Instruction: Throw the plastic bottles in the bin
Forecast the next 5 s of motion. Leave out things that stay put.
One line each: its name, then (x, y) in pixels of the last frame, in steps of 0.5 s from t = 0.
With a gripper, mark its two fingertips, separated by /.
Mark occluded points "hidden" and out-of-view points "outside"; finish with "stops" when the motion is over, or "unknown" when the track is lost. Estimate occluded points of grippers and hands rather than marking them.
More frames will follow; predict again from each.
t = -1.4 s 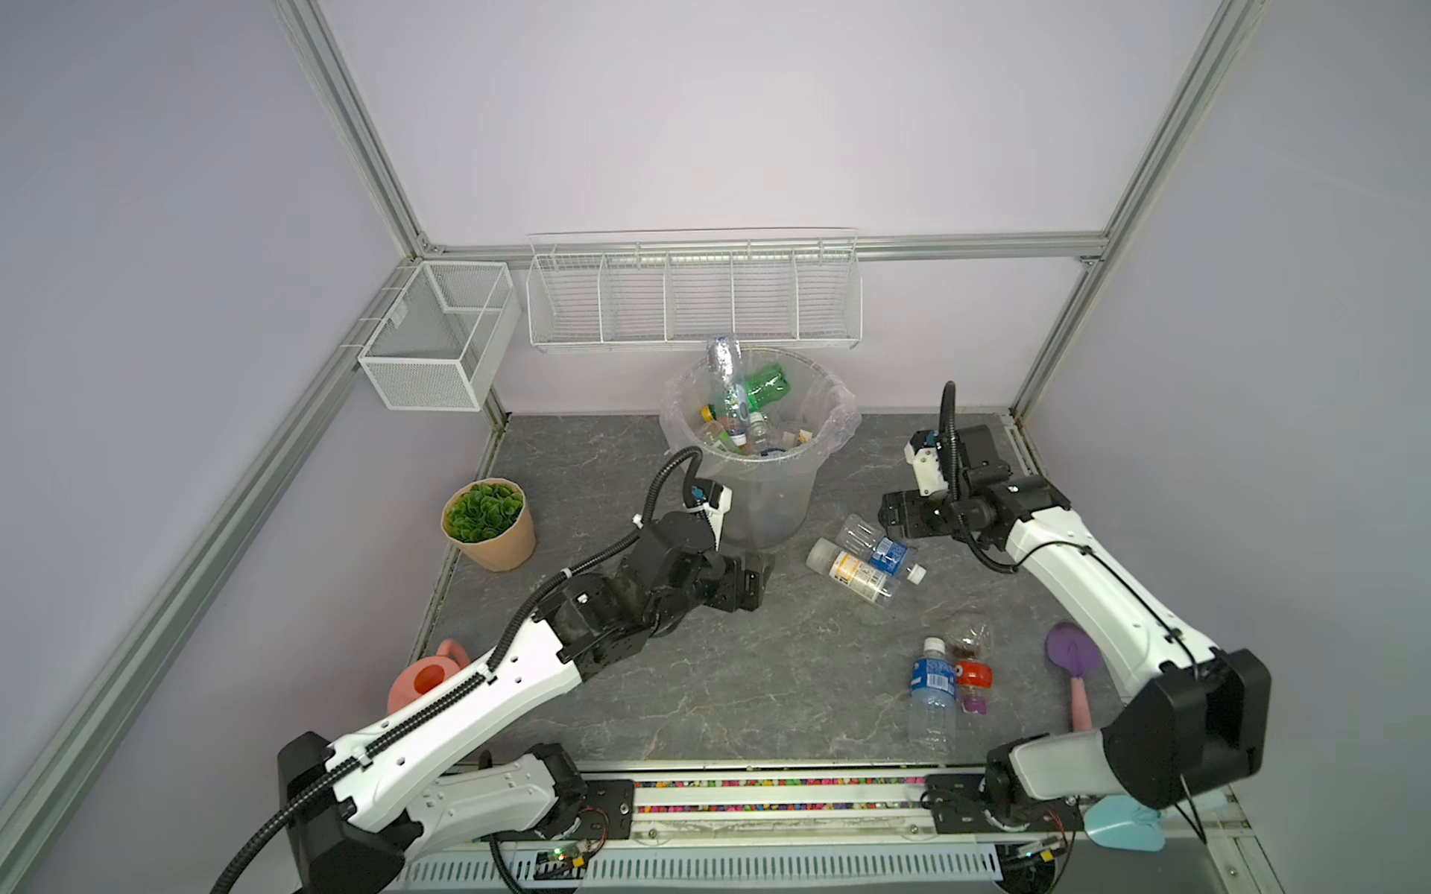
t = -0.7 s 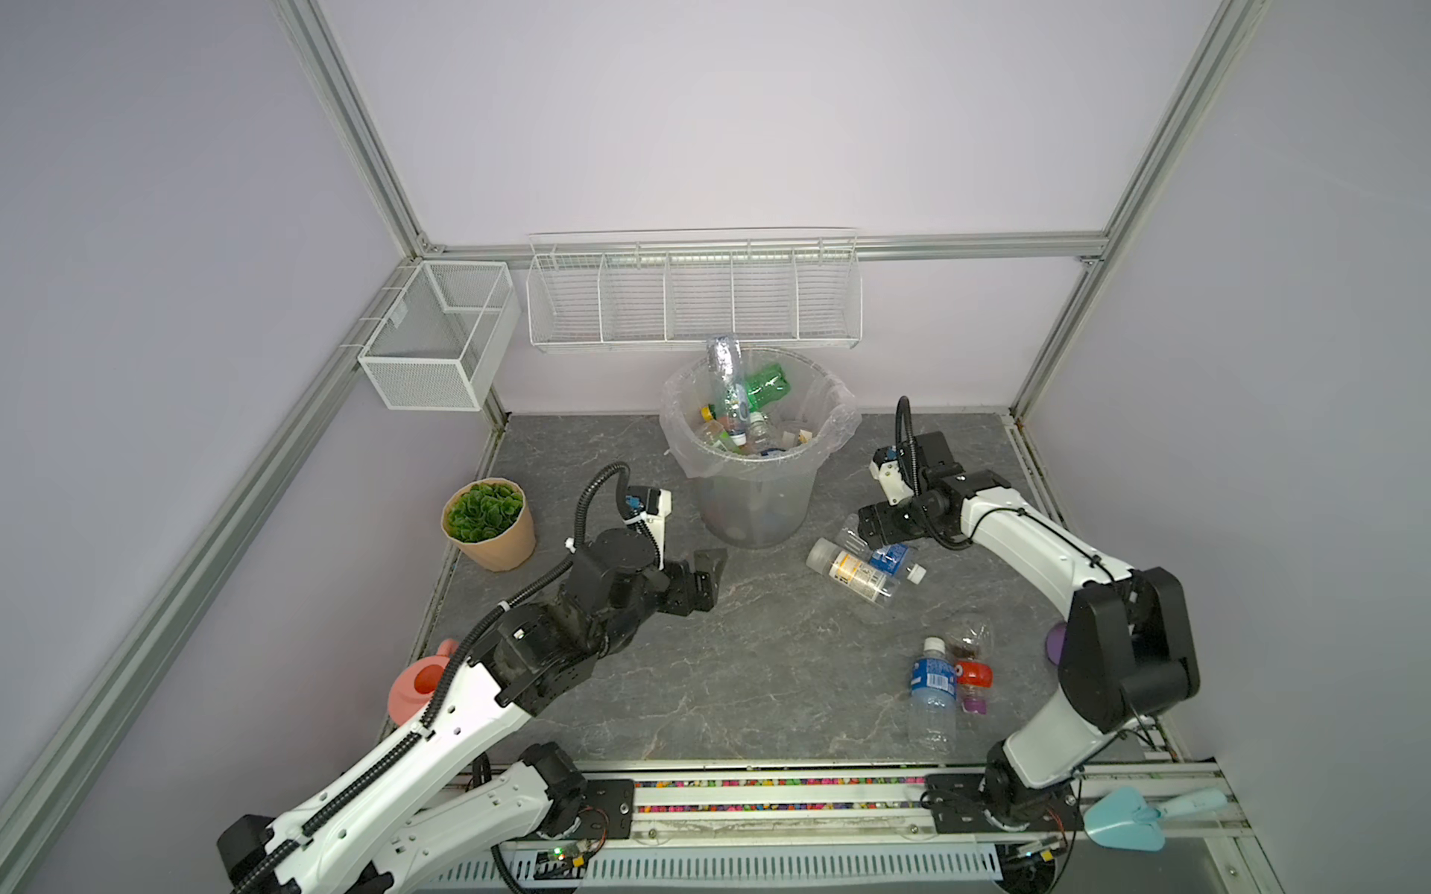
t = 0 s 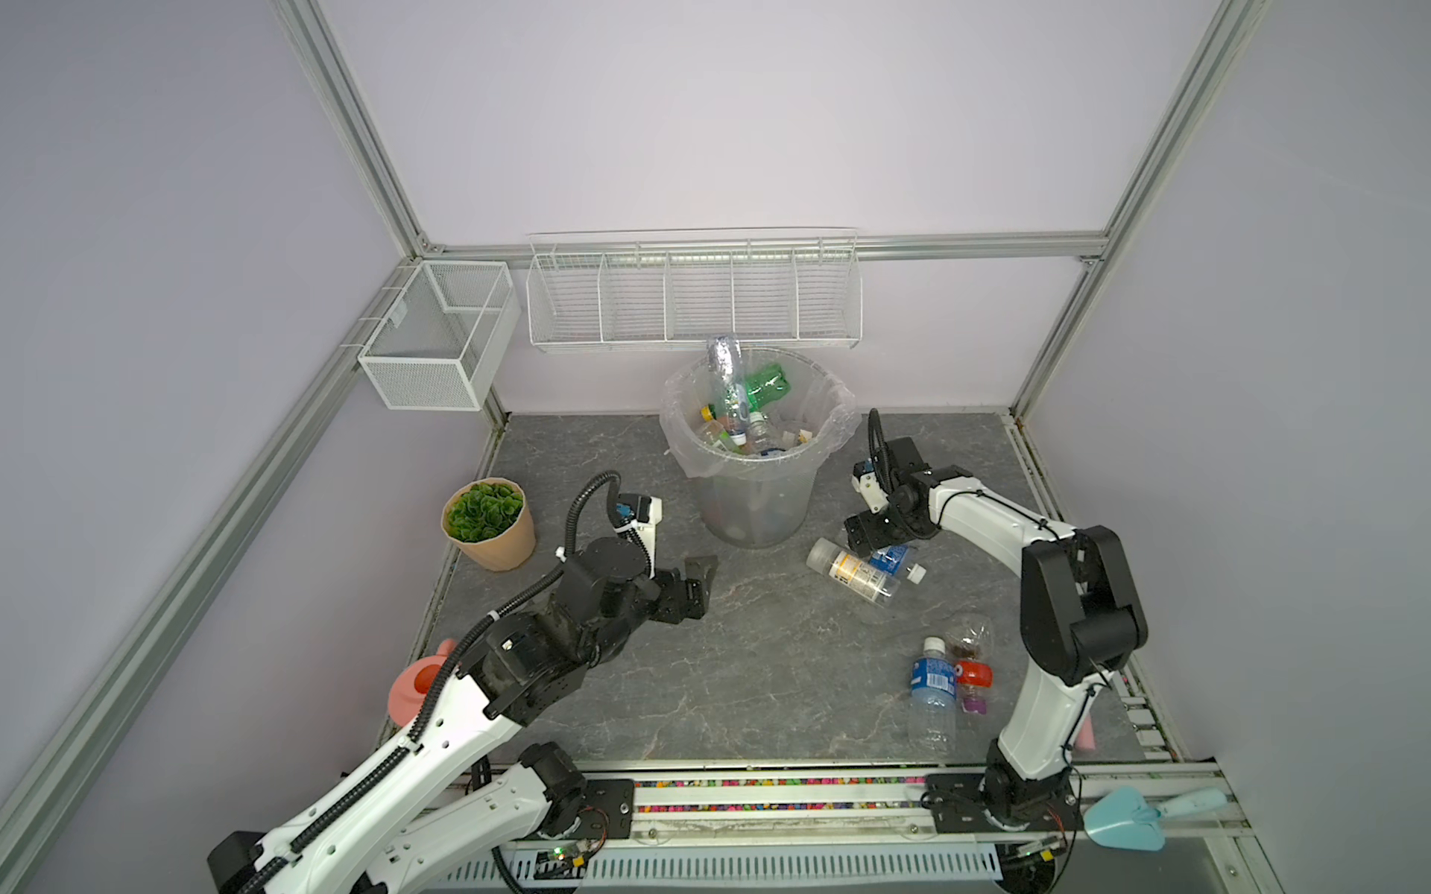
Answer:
clear bottle with blue label: (879, 550) (884, 530) (890, 511) (908, 451) (935, 363) (896, 303) (868, 288) (813, 390) (791, 416) stops
robot's left gripper: (655, 554)/(714, 561) (651, 554)/(711, 561) (646, 554)/(707, 559) (645, 554)/(705, 560) (643, 555)/(703, 560) (641, 555)/(701, 561) (632, 556)/(692, 561) (622, 560)/(684, 564) (617, 561)/(679, 565) (633, 562)/(693, 567) (688, 560)/(746, 575)
robot's right gripper: (850, 546)/(892, 531) (854, 551)/(883, 541) (864, 537)/(887, 529) (894, 455)/(922, 448) (930, 369)/(960, 362) (884, 288)/(912, 279) (860, 287)/(889, 276) (776, 346)/(826, 331) (813, 325)/(866, 308) (854, 381)/(909, 362) (898, 446)/(956, 432)

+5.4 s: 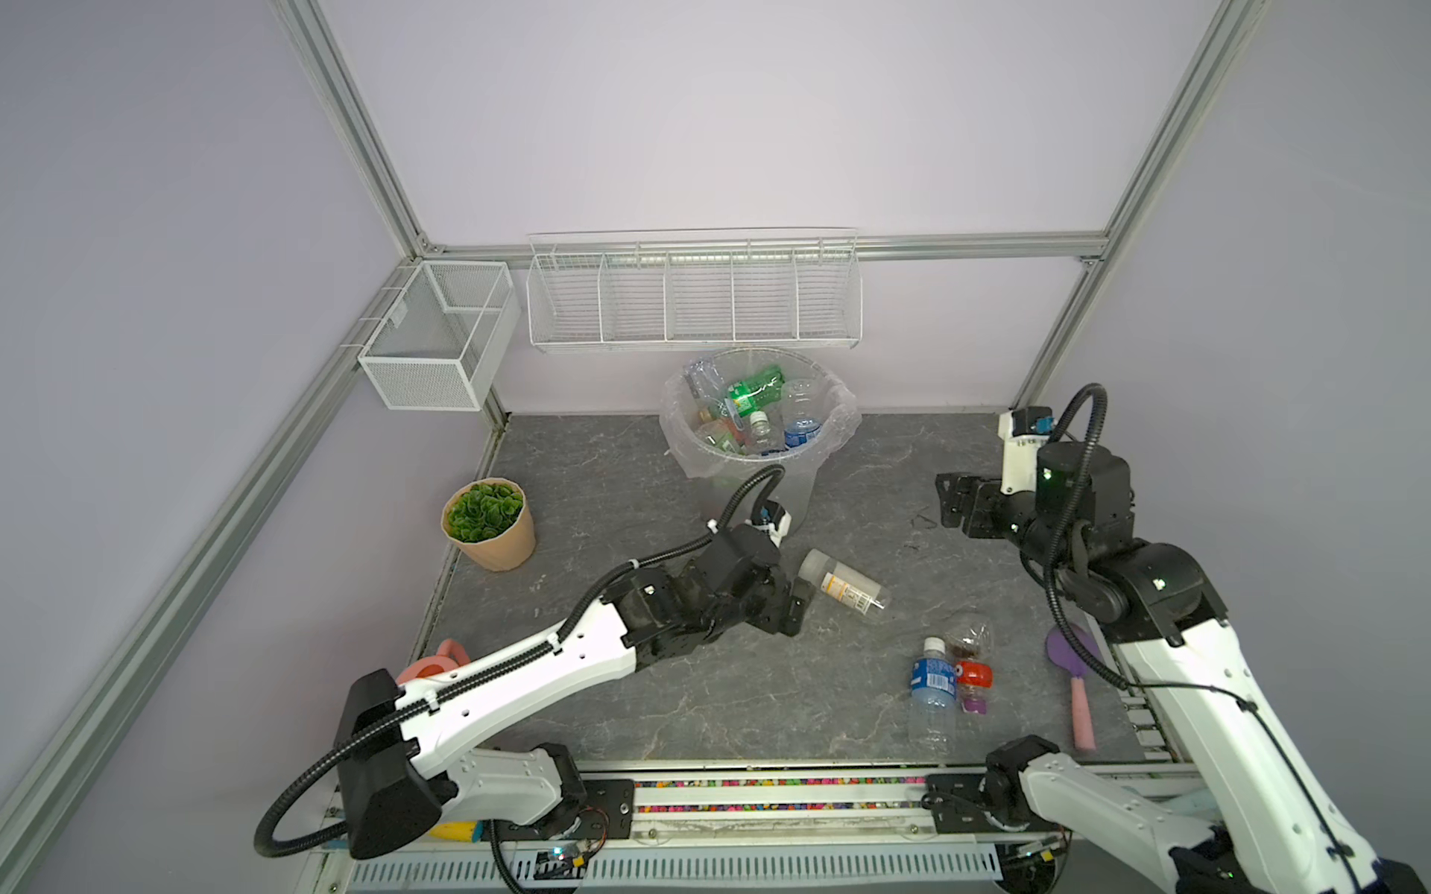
clear bottle with blue label: (932, 693) (932, 693) (927, 692) (921, 691) (917, 691) hidden hidden (733, 308) (735, 305) (747, 368) (758, 431)
robot's left gripper: (755, 569)/(811, 592) (882, 634)/(938, 674) (909, 669)/(963, 708) (906, 685)/(956, 718) (893, 684)/(926, 707) (866, 609)/(902, 628) (777, 465)/(816, 476) (714, 347)/(762, 356) (694, 292)/(737, 296) (701, 341)/(770, 351) (652, 317)/(732, 320)
robot's right gripper: (938, 478)/(998, 480) (967, 491)/(1029, 504) (1003, 493)/(1066, 513) (1007, 495)/(1071, 516) (1010, 499)/(1074, 520) (1010, 502)/(1074, 523) (1005, 504)/(1067, 525) (996, 506)/(1056, 527) (991, 505)/(1050, 526) (991, 505)/(1050, 526) (981, 511)/(1039, 530)

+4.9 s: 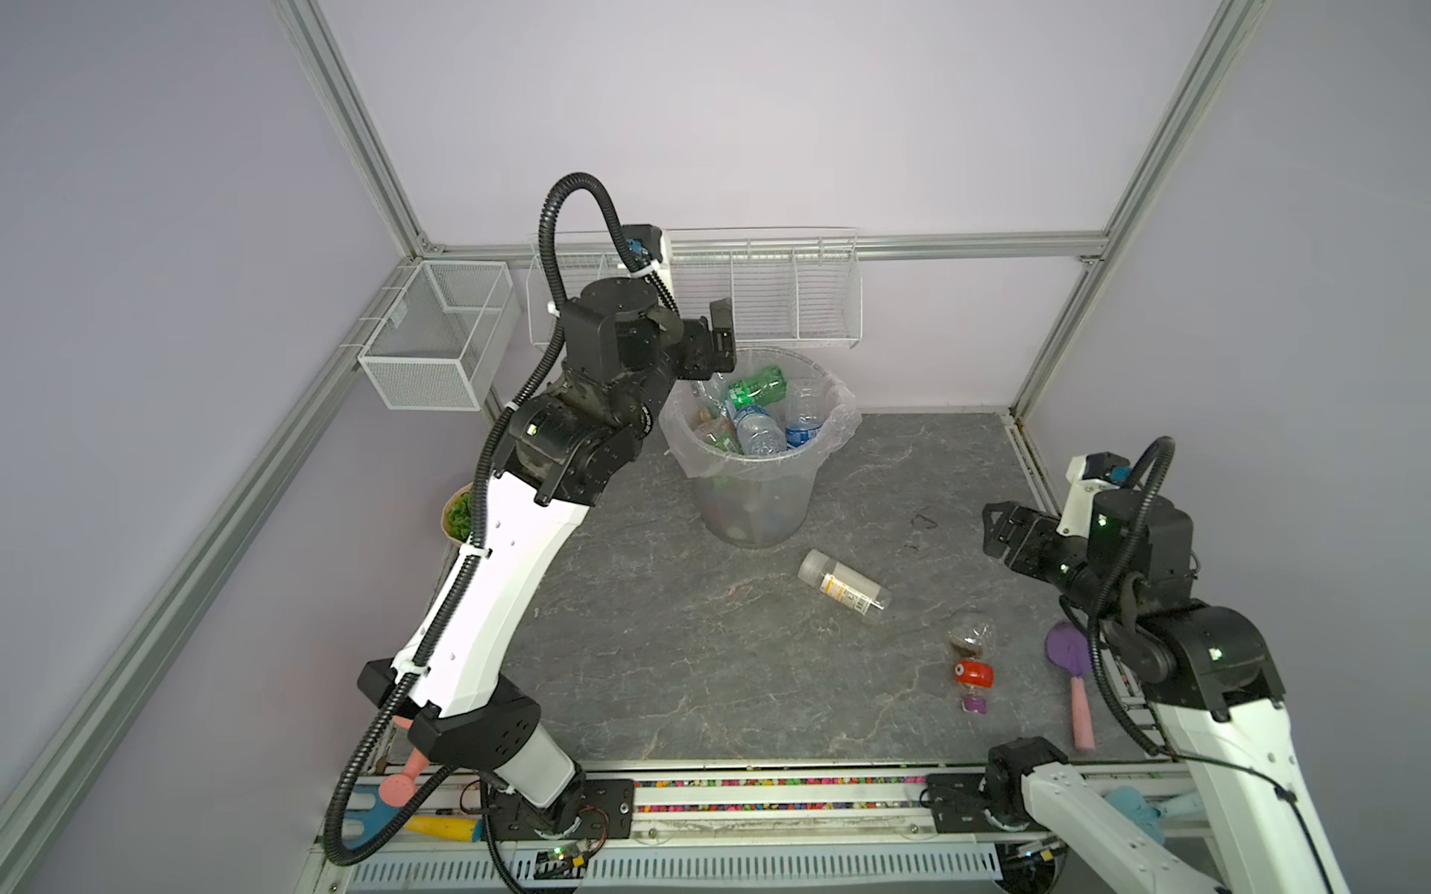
clear bottle with red label and purple cap: (970, 664) (970, 664) (970, 664) (970, 664) (969, 665) (966, 665) (967, 660) (967, 612) (947, 486) (875, 382) (749, 382)
robot's left gripper: (649, 303)/(730, 305) (632, 347)/(712, 350) (618, 380)/(697, 382) (613, 408)/(690, 408) (605, 421)/(682, 420) (600, 424)/(677, 422) (593, 423)/(671, 420) (584, 424)/(663, 420) (570, 426)/(650, 421) (552, 442)/(634, 435) (545, 452)/(626, 444)
robot's right gripper: (987, 508)/(1045, 528) (960, 523)/(1017, 539) (944, 574)/(1000, 592) (939, 603)/(993, 623) (946, 613)/(999, 637) (937, 622)/(993, 651) (943, 621)/(985, 645) (947, 577)/(989, 603) (931, 428)/(970, 450) (861, 284)/(894, 302) (764, 327)/(807, 338)

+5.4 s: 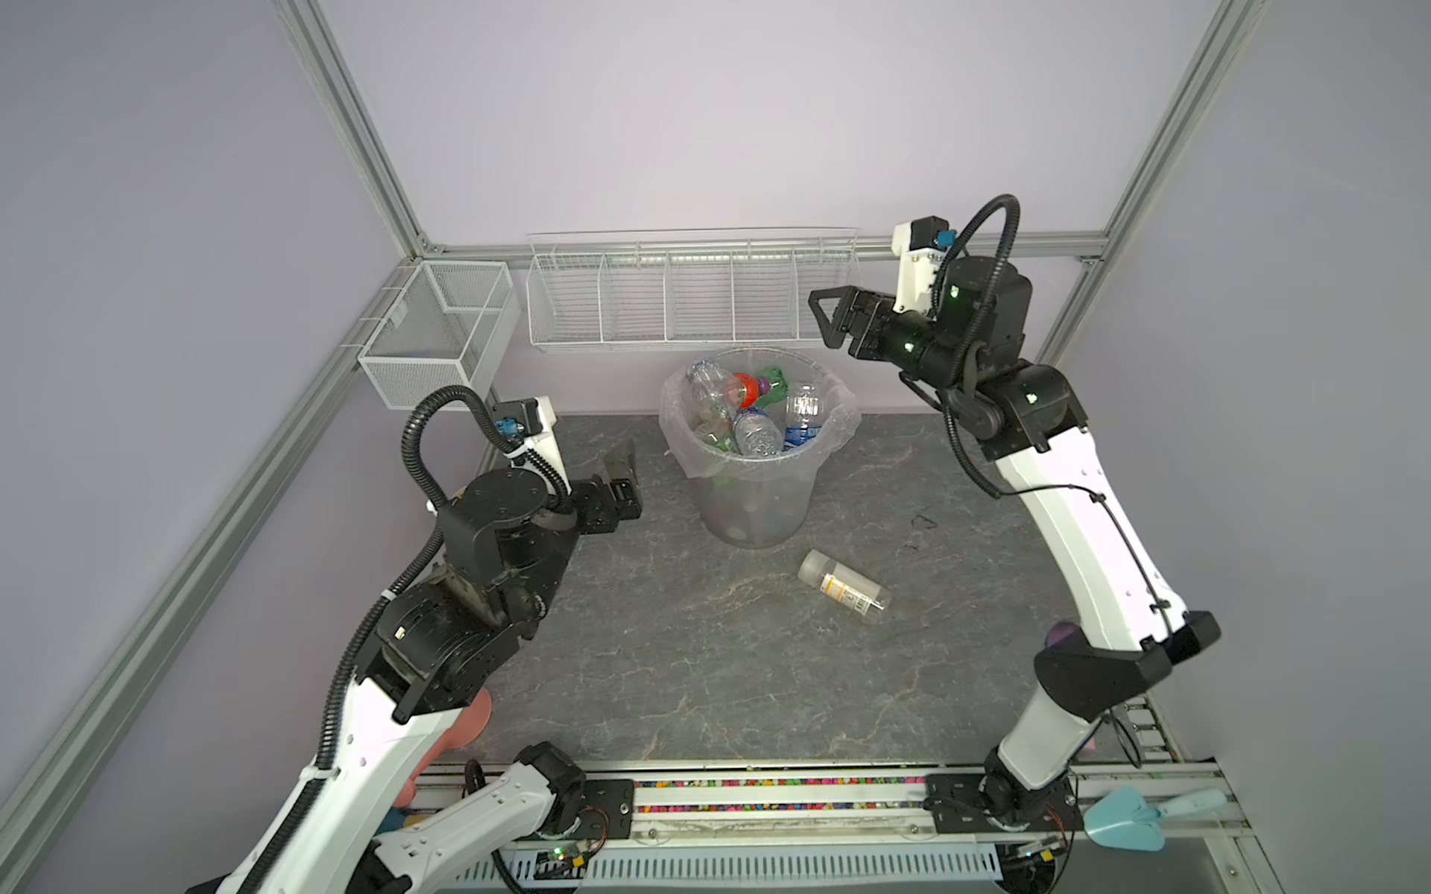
bottle with white and orange label: (843, 586) (843, 586) (843, 586) (843, 586) (843, 586) (841, 585) (839, 584) (857, 566) (891, 456) (882, 357) (844, 300)
robot's left gripper: (549, 452)/(630, 444) (610, 455)/(685, 459) (725, 497)/(789, 521) (765, 534)/(825, 550) (765, 559)/(822, 568) (681, 558)/(736, 554) (663, 558)/(718, 551) (656, 559)/(712, 553) (642, 555)/(700, 548) (633, 555)/(692, 549) (628, 554)/(688, 547)
robot's right gripper: (811, 296)/(858, 304) (862, 381)/(911, 381) (899, 461)/(950, 459) (893, 506)/(943, 501) (855, 547)/(903, 537) (832, 586)/(873, 570) (827, 600)/(857, 585) (838, 589)/(863, 575) (870, 467)/(904, 452) (863, 350)/(898, 332) (831, 303)/(866, 287)

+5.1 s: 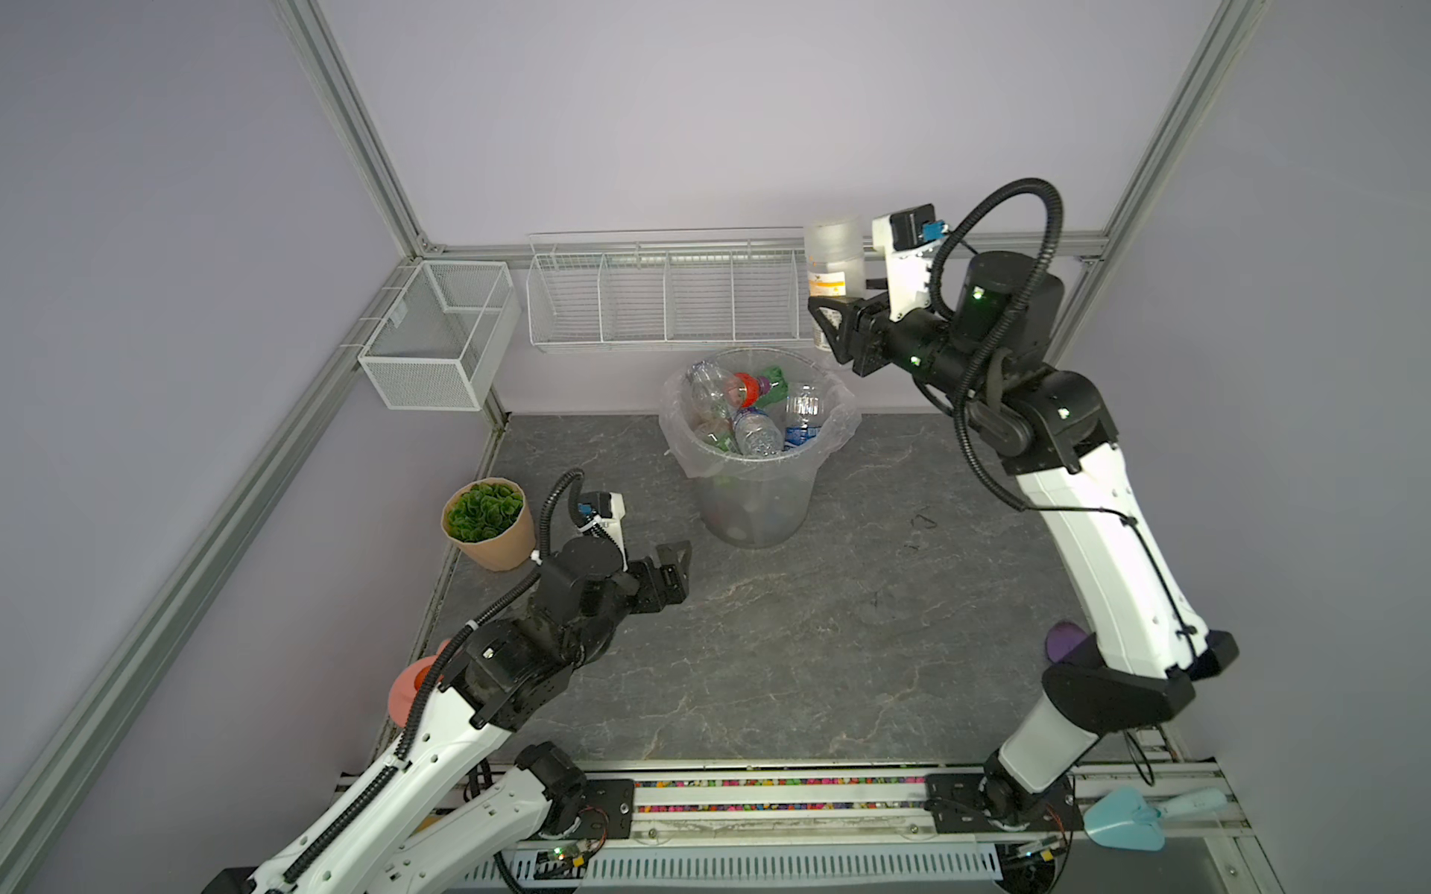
bottle with white and orange label: (836, 288) (785, 374) (785, 405) stops
robot's left gripper: (627, 554)/(687, 547) (615, 558)/(675, 550) (616, 557)/(676, 549) (610, 548)/(674, 540) (574, 522)/(644, 510) (535, 510)/(612, 495) (495, 513)/(577, 490) (461, 529)/(545, 501) (482, 551)/(562, 526) (502, 576)/(576, 554) (503, 590)/(574, 564)
robot's right gripper: (813, 302)/(847, 288) (769, 368)/(816, 359) (809, 342)/(858, 329) (853, 380)/(906, 365) (907, 398)/(967, 385) (946, 416)/(1011, 406) (995, 444)/(1068, 441) (1015, 490)/(1091, 492) (1001, 548)/(1072, 552) (993, 577)/(1060, 586) (1003, 582)/(1067, 603)

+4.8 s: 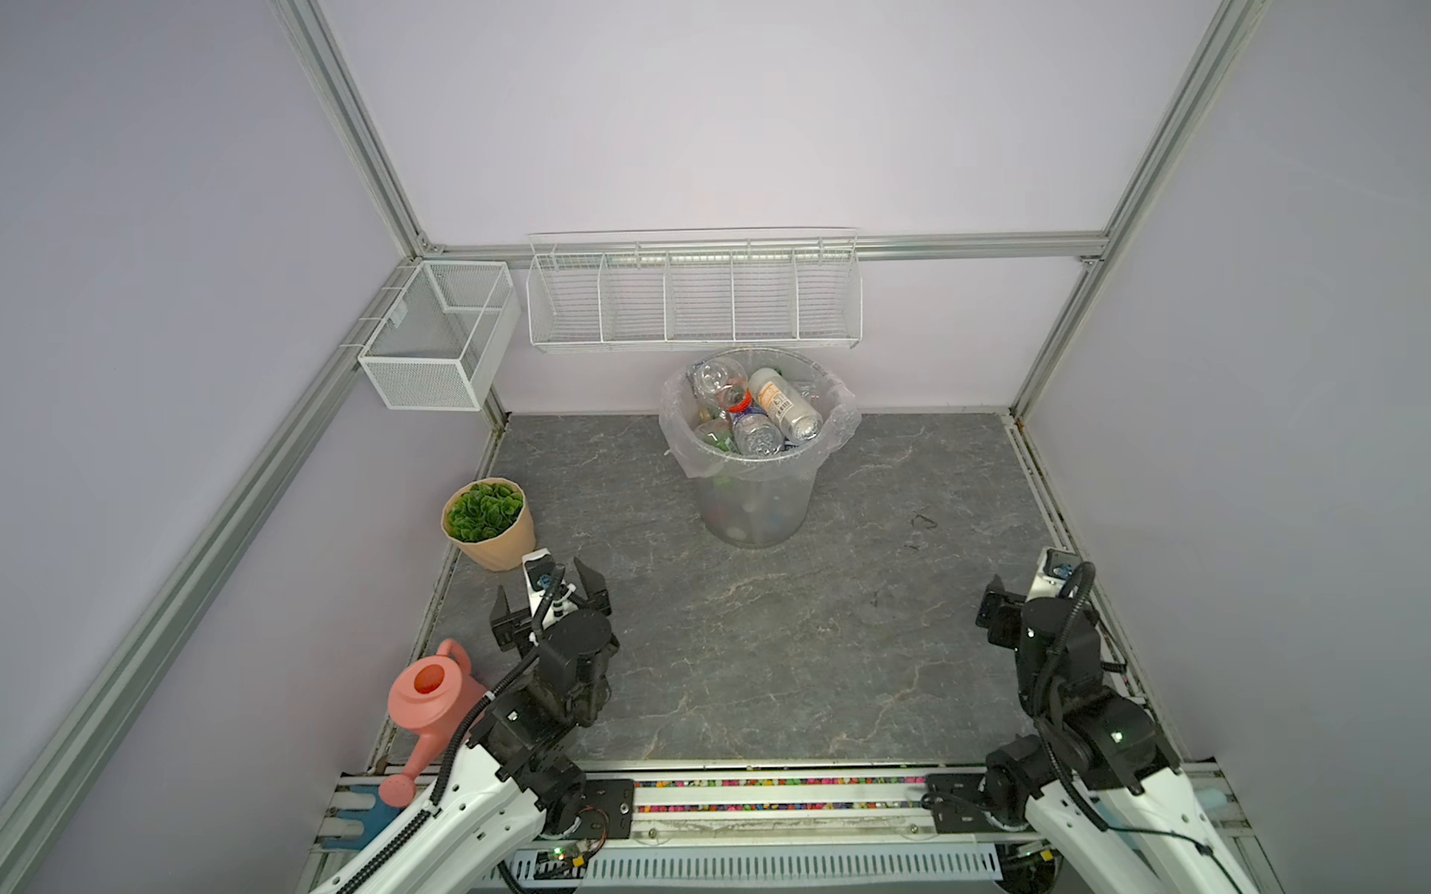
robot's left gripper: (504, 587)/(575, 563) (502, 594)/(571, 567) (502, 602)/(570, 574) (506, 609)/(572, 581) (504, 605)/(569, 576) (507, 599)/(570, 572) (507, 593)/(569, 566) (511, 589)/(571, 563) (510, 579)/(567, 553) (503, 569)/(561, 537) (510, 559)/(567, 529)
robot's right gripper: (997, 578)/(1062, 593) (1003, 597)/(1065, 618) (987, 596)/(1049, 611) (979, 599)/(1039, 612) (973, 589)/(1033, 601) (964, 582)/(1023, 591) (961, 576)/(1018, 584) (961, 568)/(1017, 576) (954, 558)/(1009, 564) (957, 546)/(1012, 553) (944, 546)/(998, 551)

